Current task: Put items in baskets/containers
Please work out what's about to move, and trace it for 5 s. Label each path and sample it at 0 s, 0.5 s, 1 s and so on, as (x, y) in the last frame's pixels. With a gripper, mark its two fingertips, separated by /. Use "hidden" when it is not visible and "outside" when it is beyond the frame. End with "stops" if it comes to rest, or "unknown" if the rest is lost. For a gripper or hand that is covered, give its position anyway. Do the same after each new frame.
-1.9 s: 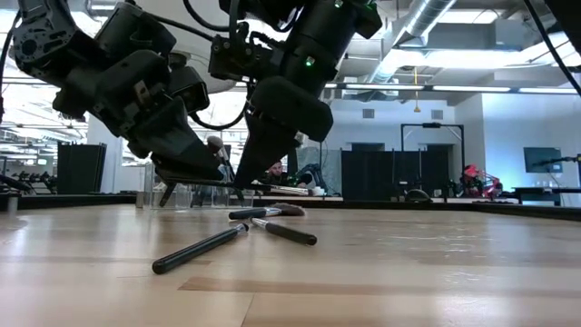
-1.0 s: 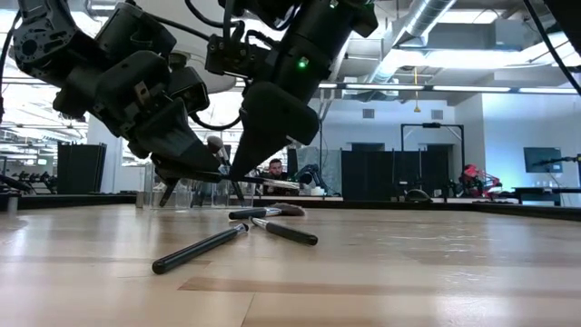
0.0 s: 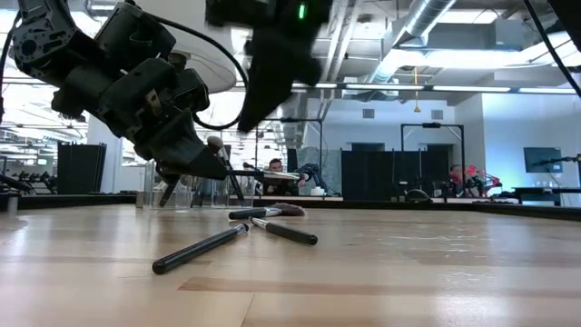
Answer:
slim black makeup brush: (234, 173) (224, 108) (212, 34) (213, 19) (219, 29) (223, 34) (227, 54) (224, 85) (209, 105) (184, 118) (175, 152)
robot's left gripper: (224, 175)/(224, 174) (234, 92)/(234, 91) (202, 36)/(201, 35) (209, 30)/(208, 29) (211, 39)/(211, 38) (212, 38)/(211, 37) (218, 64)/(217, 59) (211, 30)/(210, 25) (212, 37)/(211, 35) outside outside
robot's right gripper: (240, 135)/(240, 132) outside outside/(298, 2) (245, 29)/(246, 36) (227, 4)/(228, 12) (228, 11)/(228, 13) (260, 44)/(260, 45) (236, 95)/(237, 95) (201, 94)/(202, 94) (181, 110)/(182, 110) (169, 129)/(174, 129)

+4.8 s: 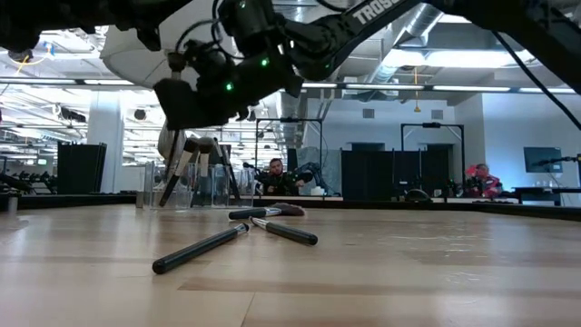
slim black makeup brush: (176, 136) (173, 168) stops
black makeup brush with long silver ferrule: (282, 232) (282, 232) (282, 232) (282, 232) (282, 232) (279, 228) (265, 209) (251, 190) (213, 177) (203, 171) (189, 163)
robot's left gripper: outside outside outside outside outside outside outside (199, 98)/(191, 90) (198, 134)/(184, 126) (188, 158)/(173, 152) (183, 166)/(168, 162)
robot's right gripper: (170, 127)/(172, 127) (168, 123)/(178, 122) (282, 7)/(290, 15) (303, 147)/(319, 149) (270, 202)/(293, 201) (273, 259)/(291, 254) (278, 238)/(279, 237) (251, 192)/(252, 192) (207, 179)/(208, 179) (196, 170)/(198, 170) (187, 162)/(190, 162)

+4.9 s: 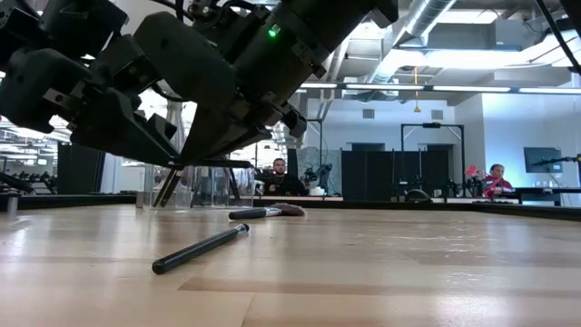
slim black makeup brush: (173, 168) (173, 168) (173, 168) (173, 168) (173, 168) (173, 167) (172, 166) (169, 166) (165, 168) stops
black makeup brush with long silver ferrule: (189, 163) (189, 163) (194, 155) (192, 107) (159, 118) (159, 111) (159, 104) (157, 112) (155, 124) (153, 135) (153, 135)
robot's left gripper: (183, 166)/(169, 162) (173, 164)/(169, 163) (183, 152)/(181, 151) (181, 104)/(180, 104) (154, 113)/(153, 114) (149, 114)/(148, 115) (154, 99)/(153, 100) (144, 127)/(143, 128) (150, 128)/(150, 129) stops
robot's right gripper: (187, 162)/(189, 162) (188, 162)/(190, 162) (192, 160)/(199, 159) (268, 89)/(271, 83) (313, 58)/(315, 54) (314, 78)/(316, 74) (310, 78)/(313, 73) (304, 80)/(308, 76) (297, 78)/(300, 74) stops

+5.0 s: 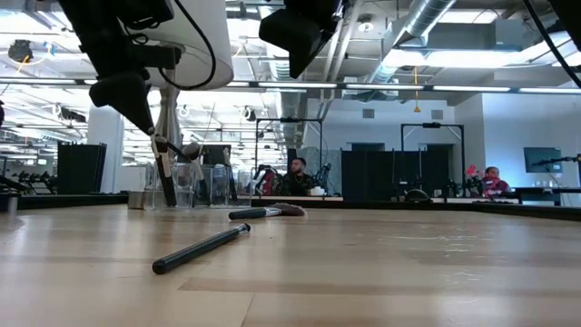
black makeup brush with long silver ferrule: (153, 135) (153, 135) (152, 134) (151, 132) (150, 130) (139, 153) (127, 175) (116, 198) (101, 208) stops
robot's left gripper: (151, 132)/(151, 133) (149, 131)/(149, 131) (148, 130)/(148, 131) (146, 128)/(145, 129) (138, 122)/(138, 123) (136, 125)/(135, 125) (135, 132)/(134, 134) (151, 118)/(150, 119) (134, 144)/(134, 145) (110, 133)/(110, 133) (82, 166)/(81, 168)
robot's right gripper: (294, 78)/(298, 74) (293, 78)/(297, 74) (293, 78)/(297, 74) (293, 78)/(297, 74) (292, 82)/(295, 78) (288, 80)/(292, 77) (284, 79)/(288, 76) (257, 82)/(261, 80) (272, 77)/(274, 75) (314, 33)/(317, 32) (312, 57)/(314, 56)

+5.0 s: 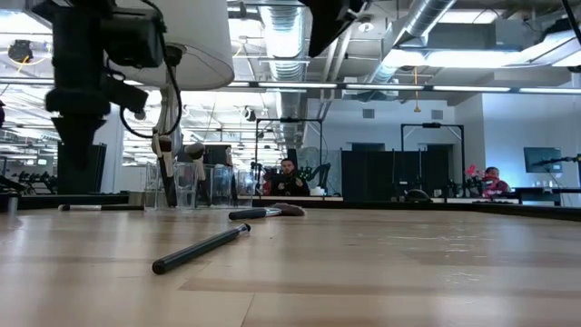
slim black makeup brush: (163, 168) (163, 168) (163, 168) (163, 168) (163, 168) (163, 168) (163, 168) (174, 167) (192, 166) stops
black makeup brush with long silver ferrule: (101, 208) (102, 208) (103, 207) (103, 209) (116, 210) (118, 211) (118, 210) (107, 212) (88, 214) (76, 216) (71, 209)
clear acrylic organizer: (199, 186) (199, 186) (199, 186) (199, 186) (199, 186) (199, 186) (199, 186) (204, 186) (212, 186) stops
thick flat-top makeup brush: (169, 172) (169, 172) (169, 172) (169, 172) (169, 172) (169, 172) (169, 172) (180, 171) (197, 171) stops
round fluffy makeup brush: (201, 174) (201, 174) (201, 174) (201, 174) (201, 174) (201, 174) (201, 174) (209, 174) (221, 174) stops
robot's left gripper: (82, 166)/(81, 168) (79, 192)/(85, 197) (82, 209)/(87, 213) (100, 191)/(105, 193) (89, 212)/(94, 213) (114, 201)/(121, 200) (115, 205)/(122, 204) (109, 216)/(111, 216) (66, 219)/(67, 219) (46, 219)/(45, 218) (66, 208)/(65, 206)
robot's right gripper: (312, 57)/(314, 56) (307, 58)/(309, 57) (305, 57)/(307, 56) (303, 57)/(305, 57) (301, 57)/(304, 56) (300, 56)/(302, 55) (298, 56)/(301, 56) (298, 53)/(300, 52) (289, 61)/(291, 61) (174, 46)/(176, 49) (111, 175)/(121, 175)

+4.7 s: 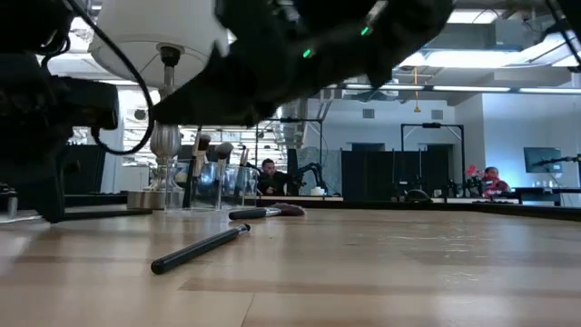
black makeup brush with long silver ferrule: (71, 216) (72, 205) (74, 195) (76, 193) (102, 181) (154, 119) (183, 42) (201, 19) (208, 2) (205, 2) (205, 11)
robot's left gripper: (56, 219)/(55, 218) (70, 205)/(69, 204) (80, 194)/(79, 193) (86, 193)/(84, 192) (101, 190)/(97, 187) (177, 91)/(178, 85) (194, 77)/(193, 67) (217, 25)/(214, 8) (216, 4)/outside outside outside
robot's right gripper: (153, 111)/(156, 114) (102, 177)/(114, 177) (121, 191)/(130, 189) (120, 188)/(123, 188) (125, 191)/(127, 191) (226, 125)/(226, 125) (288, 30)/(288, 30) (276, 10)/(276, 11) (228, 16)/(227, 19) (225, 19)/(225, 21) (232, 5)/(230, 14)

